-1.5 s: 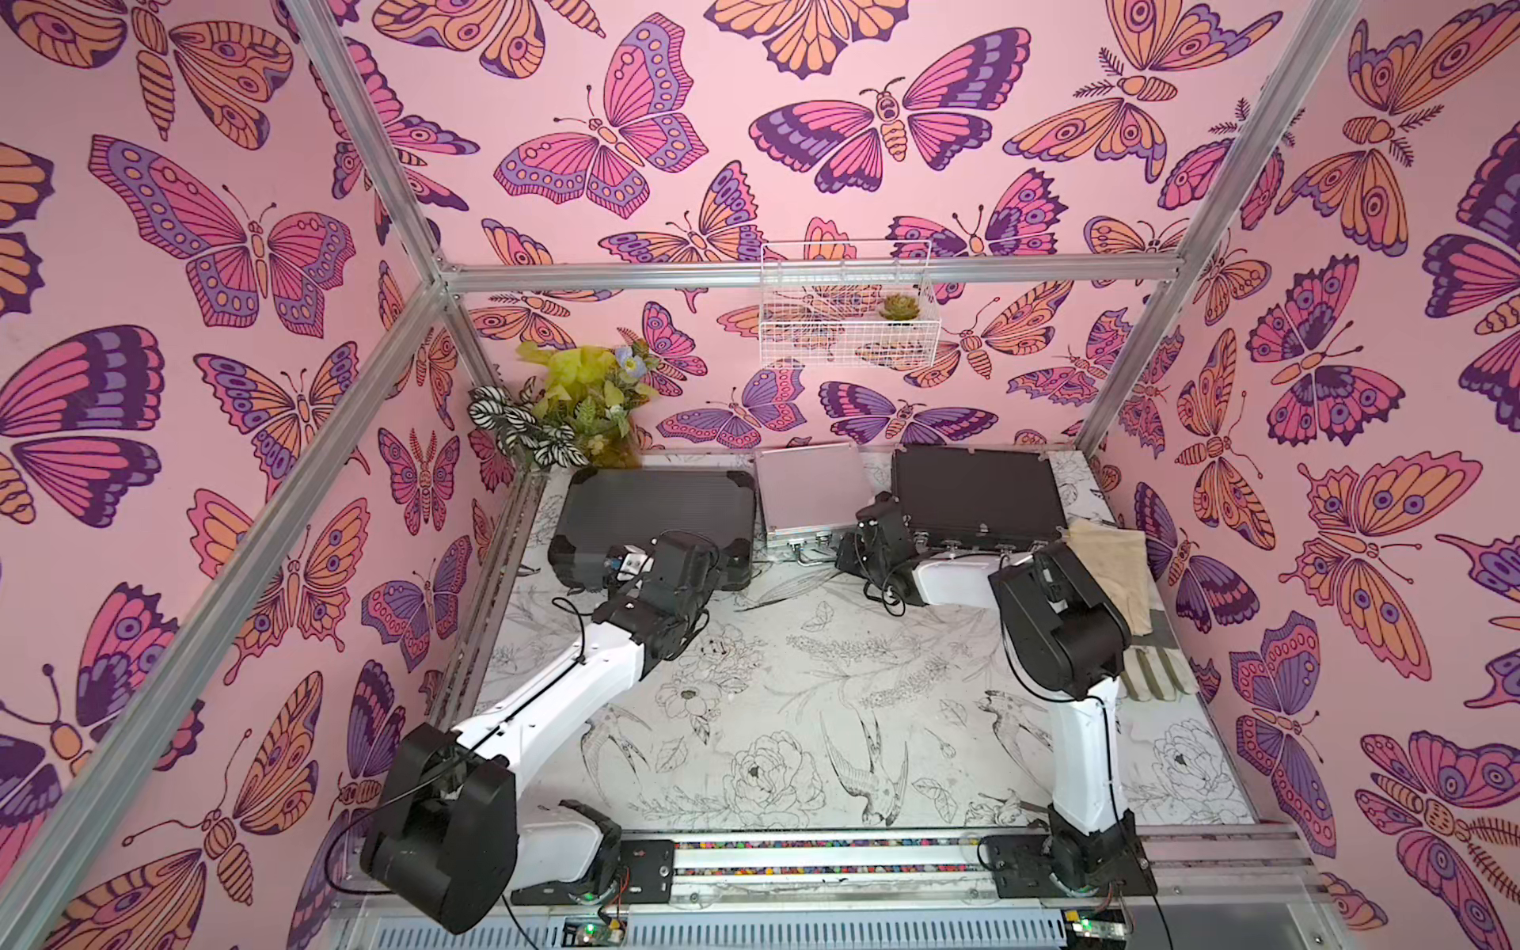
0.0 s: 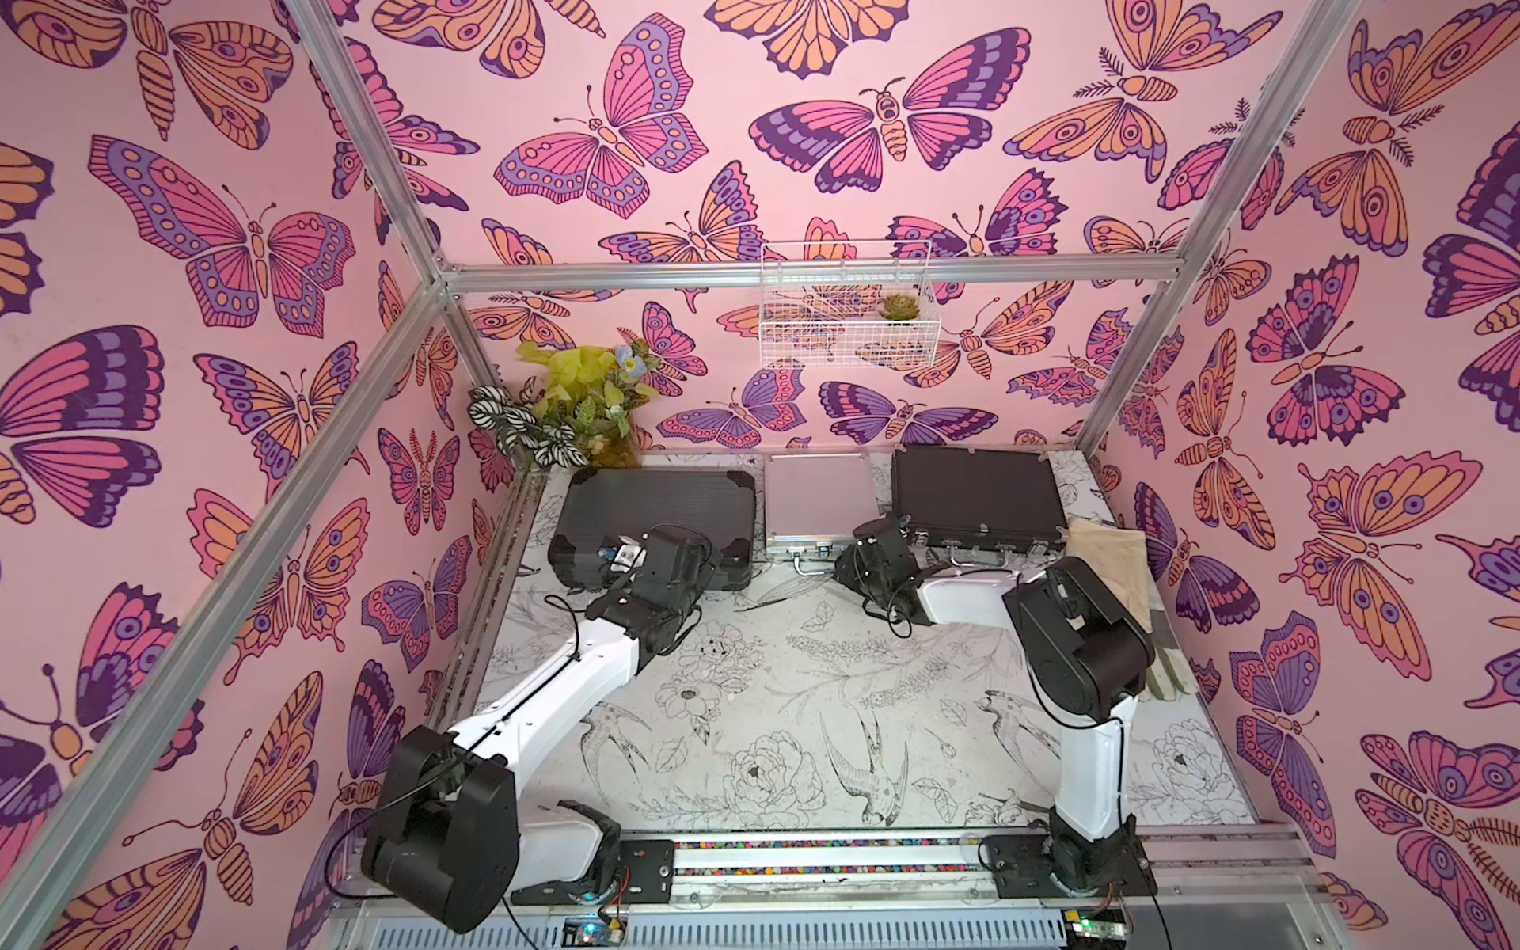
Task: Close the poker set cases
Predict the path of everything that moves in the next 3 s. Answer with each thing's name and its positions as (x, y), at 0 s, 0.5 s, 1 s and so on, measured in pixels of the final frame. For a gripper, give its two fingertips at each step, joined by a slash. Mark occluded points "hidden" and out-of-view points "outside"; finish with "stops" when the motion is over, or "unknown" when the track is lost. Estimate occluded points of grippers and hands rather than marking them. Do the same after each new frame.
robot's left gripper: (675, 593)/(702, 546) (688, 530)/(744, 510) (622, 542)/(683, 537) (565, 599)/(623, 587) (582, 602)/(639, 594) (580, 589)/(638, 580) (580, 588)/(638, 579)
robot's right gripper: (837, 561)/(857, 573) (858, 552)/(906, 565) (937, 529)/(989, 544) (969, 542)/(1022, 556) (994, 560)/(1052, 572) (997, 578)/(1055, 586) (996, 574)/(1053, 583)

